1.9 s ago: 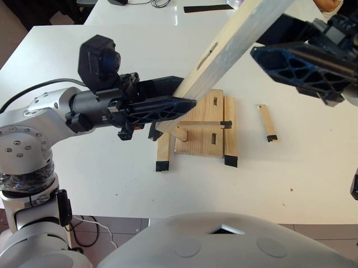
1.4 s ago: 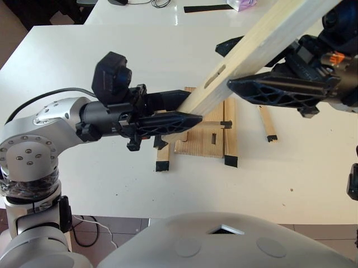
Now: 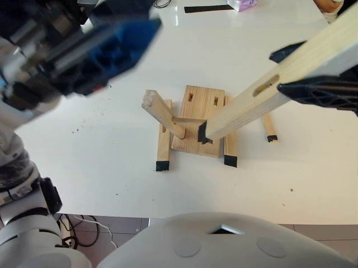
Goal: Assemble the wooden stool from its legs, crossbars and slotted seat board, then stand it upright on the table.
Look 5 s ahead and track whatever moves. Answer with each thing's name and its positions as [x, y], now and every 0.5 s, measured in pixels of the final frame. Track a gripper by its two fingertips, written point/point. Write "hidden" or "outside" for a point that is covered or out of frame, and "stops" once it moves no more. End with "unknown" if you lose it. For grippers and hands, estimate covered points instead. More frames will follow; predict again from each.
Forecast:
slotted wooden seat board: [198, 121] [198, 121] [198, 121] [198, 120] [199, 119] [200, 119] [200, 118] [200, 114] [199, 113] [217, 132] [209, 121]
wooden leg with whitish end: [163, 114] [163, 114] [162, 114] [161, 111] [164, 107] [169, 106] [170, 104] [168, 100] [169, 99] [181, 103] [194, 106]
wooden leg with black tip: [288, 79] [277, 111] [251, 120] [243, 121] [244, 120] [245, 115] [242, 112] [238, 104] [237, 106] [231, 151] [241, 116]
wooden leg with black tip: [230, 131] [230, 131] [230, 131] [230, 131] [230, 131] [230, 131] [230, 131] [230, 131] [229, 131] [258, 157] [290, 184]
short wooden crossbar: [199, 122] [199, 122] [198, 122] [197, 120] [199, 117] [203, 116] [204, 115] [202, 109] [202, 109] [204, 129] [215, 114]
short wooden crossbar: [267, 123] [267, 123] [267, 123] [267, 123] [267, 123] [267, 123] [267, 123] [267, 123] [266, 123] [305, 140] hidden
left gripper: [154, 0]/[161, 21] [117, 63]/[130, 78] [149, 109]/[160, 133] [157, 110]/[166, 135] [162, 107]/[171, 134] [168, 105]/[176, 133] [170, 104]/[179, 131] [169, 100]/[180, 126] [171, 99]/[182, 125] [183, 106]/[195, 133] [187, 111]/[197, 138]
right gripper: [269, 58]/[277, 87] [260, 103]/[260, 126] [236, 113]/[234, 132] [229, 114]/[226, 132] [230, 113]/[227, 131] [231, 109]/[230, 126] [228, 107]/[227, 123] [224, 100]/[224, 116] [223, 100]/[223, 117] [208, 136]/[209, 155] [242, 112]/[235, 129]

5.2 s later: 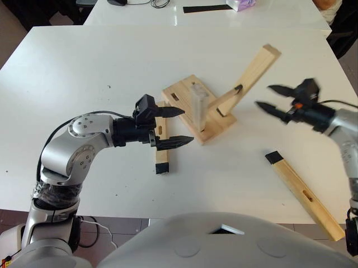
wooden leg with whitish end: [199, 107] [211, 103] stops
wooden leg with black tip: [249, 80] [248, 71] stops
short wooden crossbar: [223, 99] [227, 91] stops
left gripper: [185, 112]/[194, 138] [181, 110]/[191, 135] [164, 111]/[178, 132] [163, 109]/[179, 130] [164, 110]/[180, 132] [162, 112]/[179, 134] [161, 114]/[178, 136] [159, 115]/[177, 138] [158, 117]/[178, 139] [160, 120]/[181, 142] [161, 123]/[182, 145]
right gripper: [268, 87]/[256, 102] [295, 79]/[279, 90] outside outside outside outside outside outside outside outside outside

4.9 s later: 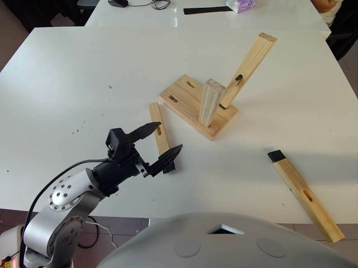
wooden leg with black tip: [305, 196] [305, 196] [305, 196] [305, 196] [305, 196] [305, 196] [305, 196] [305, 196] [305, 196] [302, 193] [295, 180]
left gripper: [161, 122]/[182, 145] [161, 125]/[182, 147] [162, 125]/[184, 148] [163, 126]/[184, 149] [164, 127]/[185, 149] [165, 127]/[186, 150] [167, 128]/[187, 151] [169, 128]/[189, 151] [171, 127]/[190, 151] [172, 128]/[191, 153] [173, 129]/[192, 154]
right gripper: outside outside outside outside outside [326, 135]/[319, 149] [321, 143]/[319, 158] [315, 156]/[320, 174] [308, 170]/[321, 190] [294, 171]/[309, 191] [278, 158]/[289, 176]

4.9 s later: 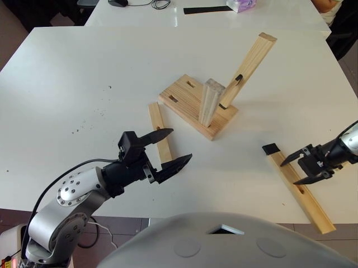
wooden leg with whitish end: [211, 103] [211, 103] [211, 103] [211, 103] [211, 103] [211, 103] [211, 103] [204, 104] [190, 100] [173, 96] [174, 96]
wooden leg with black tip: [248, 71] [248, 71] [248, 71] [248, 71] [248, 71] [248, 71] [248, 71] [245, 73] [242, 86] [241, 102] [241, 102]
wooden leg with black tip: [161, 137] [161, 137] [161, 137] [161, 137] [161, 137] [147, 136] [133, 129] [130, 127] stops
wooden leg with black tip: [298, 188] [281, 149] [282, 145] [283, 142] [284, 138] stops
short wooden crossbar: [227, 91] [227, 91] [227, 91] [227, 91] [227, 91] [227, 91] [227, 91] [223, 93] [214, 99] [205, 106] [206, 105]
left gripper: [173, 130]/[192, 154] [173, 128]/[191, 154] [171, 125]/[188, 147] [169, 121]/[185, 140] [165, 119]/[180, 137] [146, 118]/[157, 137] [128, 109]/[141, 127] [161, 104]/[173, 125] [163, 97]/[178, 117] [155, 89]/[172, 107] [125, 39]/[150, 46]
right gripper: [280, 166]/[293, 184] [268, 128]/[275, 143] [261, 120]/[264, 136] [254, 112]/[254, 128] [249, 106]/[246, 122] [259, 104]/[252, 120] [259, 97]/[250, 111] [243, 92]/[233, 106] [240, 102]/[231, 117] [242, 117]/[234, 132] [275, 60]/[260, 70]

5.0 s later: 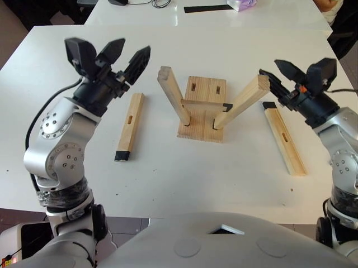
slotted wooden seat board: [201, 109] [202, 109] [202, 108] [202, 107] [208, 107] [212, 107] [202, 117] [188, 142] [190, 145] [191, 148] [190, 144]
wooden leg with whitish end: [174, 96] [174, 94] [173, 93] [173, 91] [185, 95] [193, 97] [205, 106] [238, 131] [243, 129] [248, 128] [240, 109]
wooden leg with black tip: [241, 102] [240, 101] [239, 101] [238, 100] [249, 96] [258, 93] [242, 90] [215, 82] [213, 83] [211, 83] [194, 79]
short wooden crossbar: [206, 105] [206, 104] [205, 103] [204, 102] [215, 102] [223, 101] [220, 103] [221, 111] [222, 111] [223, 112] [213, 101]
left gripper: [125, 39]/[150, 46] [127, 46]/[153, 57] [128, 53]/[157, 67] [130, 60]/[160, 78] [151, 72]/[176, 90] [165, 77]/[186, 94] [178, 78]/[192, 98] [211, 105]/[218, 131] [192, 106]/[198, 130] [174, 108]/[178, 129] [176, 107]/[181, 128]
right gripper: [275, 60]/[260, 70] [272, 67]/[256, 77] [270, 74]/[252, 85] [268, 80]/[249, 92] [266, 91]/[250, 102] [258, 104]/[244, 114] [238, 122]/[228, 132] [237, 135]/[228, 144] [232, 145]/[225, 156] [227, 155]/[222, 168] [229, 137]/[221, 149]

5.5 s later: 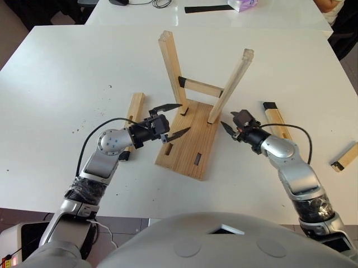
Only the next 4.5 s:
short wooden crossbar: [346, 156] [346, 156] [346, 156] [346, 156] [346, 156] [345, 156] [334, 145] [290, 106] [246, 66] [219, 43]
left gripper: [182, 105]/[191, 127] [144, 102]/[155, 123] [145, 129]/[156, 149] [147, 137]/[161, 156] [147, 134]/[161, 153] [146, 130]/[160, 149] [149, 119]/[164, 139] [170, 83]/[191, 109] [191, 48]/[219, 79] [204, 27]/[235, 61]
right gripper: [231, 112]/[220, 121] [269, 114]/[257, 125] [342, 114]/[338, 116] [351, 127]/[346, 133] [343, 156]/[332, 165] [341, 157]/[330, 162] [335, 153]/[324, 151] [300, 121]/[293, 126] [265, 89]/[262, 101] [244, 69]/[244, 86]

